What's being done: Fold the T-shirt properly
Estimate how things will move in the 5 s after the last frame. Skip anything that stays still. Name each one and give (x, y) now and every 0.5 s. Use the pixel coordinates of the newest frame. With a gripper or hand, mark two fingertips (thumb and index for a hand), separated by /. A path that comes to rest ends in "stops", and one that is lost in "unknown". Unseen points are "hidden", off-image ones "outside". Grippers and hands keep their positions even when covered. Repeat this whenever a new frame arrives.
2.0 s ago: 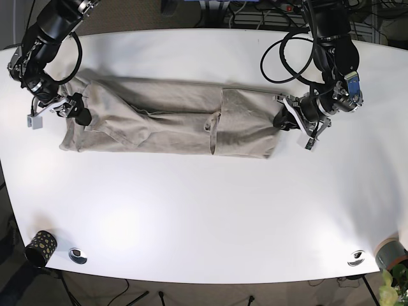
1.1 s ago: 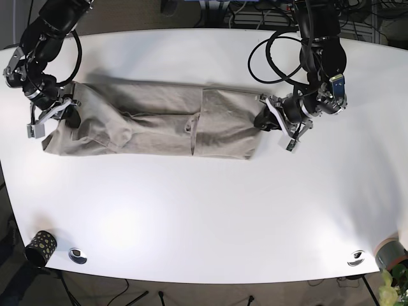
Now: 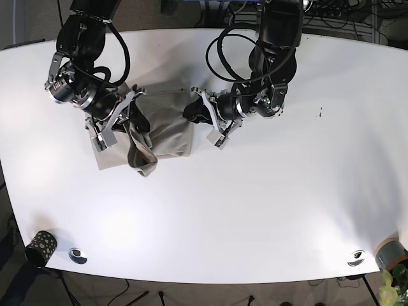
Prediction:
beige T-shirt: (143, 129) (143, 129) (146, 123) (147, 123) (149, 123) (150, 122) (150, 122) (159, 121) (189, 129) (206, 133) (210, 133)
robot's left gripper: (194, 121)/(191, 119) (194, 121)/(191, 119) (192, 122)/(189, 120) (236, 143)/(233, 141) (257, 142)/(254, 140) (202, 137)/(199, 133) (154, 118)/(152, 113) (182, 114)/(180, 110) (231, 143)/(229, 140) (256, 171)/(253, 167) (235, 156)/(227, 147)
robot's right gripper: (145, 131)/(142, 132) (154, 142)/(143, 145) (174, 140)/(149, 150) (156, 113)/(131, 125) (188, 98)/(175, 105) (146, 135)/(131, 143) (107, 156)/(95, 158) (123, 139)/(111, 143) (148, 132)/(135, 139) (143, 133)/(131, 140) (169, 112)/(157, 121)

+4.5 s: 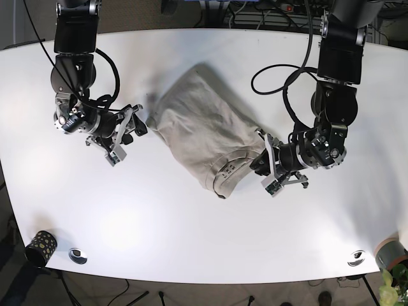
beige T-shirt: (206, 133) (210, 133) (213, 133) (217, 133) (217, 138) (219, 139) (224, 139) (236, 135) (238, 136) (243, 141) (276, 143)
robot's left gripper: (256, 171)/(253, 167) (235, 156)/(227, 147) (224, 148)/(216, 142) (239, 152)/(230, 146) (251, 164)/(242, 157) (245, 178)/(236, 171) (257, 173)/(238, 169) (259, 174)/(237, 170) (237, 155)/(215, 146) (243, 143)/(220, 136) (285, 142)/(262, 137)
robot's right gripper: (143, 133)/(131, 140) (169, 112)/(157, 121) (195, 113)/(183, 123) (184, 107)/(172, 116) (162, 107)/(150, 115) (160, 126)/(147, 134) (177, 120)/(164, 129) (222, 92)/(211, 104) (176, 114)/(163, 125) (165, 119)/(151, 127) (160, 120)/(146, 128)

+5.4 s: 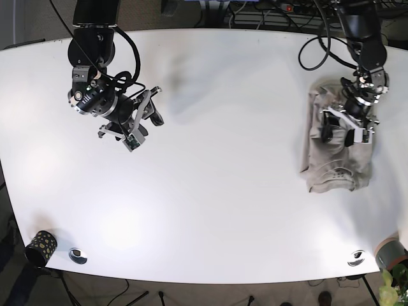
beige T-shirt: (339, 138) (391, 122) (398, 116) stops
orange T-shirt: hidden hidden hidden (282, 300) (277, 301) (223, 295) (215, 233) (215, 166) (202, 166) (208, 172) (211, 171)
hand on the left: outside outside outside outside outside outside outside (111, 228)/(117, 208) (96, 213)/(79, 197) (158, 190)/(136, 171) (163, 134)/(141, 113)
hand on the right: outside outside outside outside outside outside outside outside (245, 251)/(247, 239) (287, 222)/(307, 207) (285, 215)/(306, 199)
robot's left gripper: (343, 132)/(323, 129) (399, 116)/(381, 114) outside/(398, 115) (407, 154)/(387, 146) (350, 157)/(326, 151) (309, 122)/(283, 116) (297, 52)/(271, 45) (296, 10)/(271, 4) outside outside outside
robot's right gripper: (157, 124)/(144, 133) (157, 125)/(143, 134) (156, 127)/(142, 137) (147, 136)/(133, 146) (135, 148)/(120, 156) (118, 120)/(102, 125) (125, 62)/(110, 68) (130, 15)/(114, 20) outside outside outside

